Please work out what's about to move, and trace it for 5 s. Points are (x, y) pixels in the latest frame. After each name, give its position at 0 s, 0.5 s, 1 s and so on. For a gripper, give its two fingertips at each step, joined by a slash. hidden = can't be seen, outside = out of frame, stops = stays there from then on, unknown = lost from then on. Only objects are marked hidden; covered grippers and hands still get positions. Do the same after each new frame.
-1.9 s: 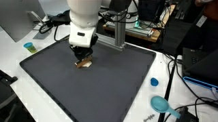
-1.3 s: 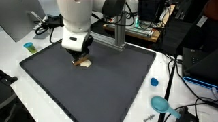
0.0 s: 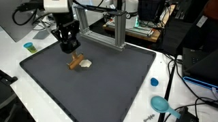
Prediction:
wooden dough roller: (75, 59) (79, 57) (78, 58) (81, 59) (82, 60) (85, 61) (85, 61) (85, 57) (85, 53) (84, 50) (83, 50)
gripper: (68, 46)/(74, 42) (72, 43)/(78, 38) (71, 46)/(77, 42) (75, 48)/(80, 44) (77, 49)/(82, 44) (78, 49)/(83, 45) (79, 50)/(84, 46) (85, 54)/(90, 49) (80, 50)/(87, 46) (74, 29)/(83, 27) (76, 31)/(85, 29)

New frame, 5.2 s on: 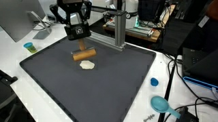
wooden dough roller: (83, 50) (69, 46) (79, 48) (81, 54) (82, 58) (85, 59) (89, 56) (86, 56) (81, 57) (83, 57) (85, 56)
gripper: (73, 32)/(83, 30) (56, 25)/(66, 25) (70, 32)/(78, 32) (72, 38)/(79, 39) (73, 44)/(79, 47) (76, 46)/(81, 49) (80, 46)/(85, 48) (76, 43)/(83, 45) (70, 43)/(76, 45) (71, 48)/(76, 50) (76, 47)/(82, 49)

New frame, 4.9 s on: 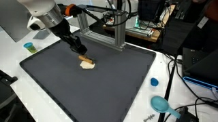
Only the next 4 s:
wooden dough roller: (85, 58) (86, 53) (87, 47) (91, 35) (99, 29) (102, 25) (103, 21) (105, 22) (108, 23)
gripper: (74, 47)/(80, 49) (77, 46)/(83, 49) (78, 32)/(85, 35) (84, 14)/(90, 16) (95, 10)/(100, 12) (97, 9)/(102, 10) (98, 2)/(104, 3) (104, 5)/(109, 6) (103, 3)/(114, 5)

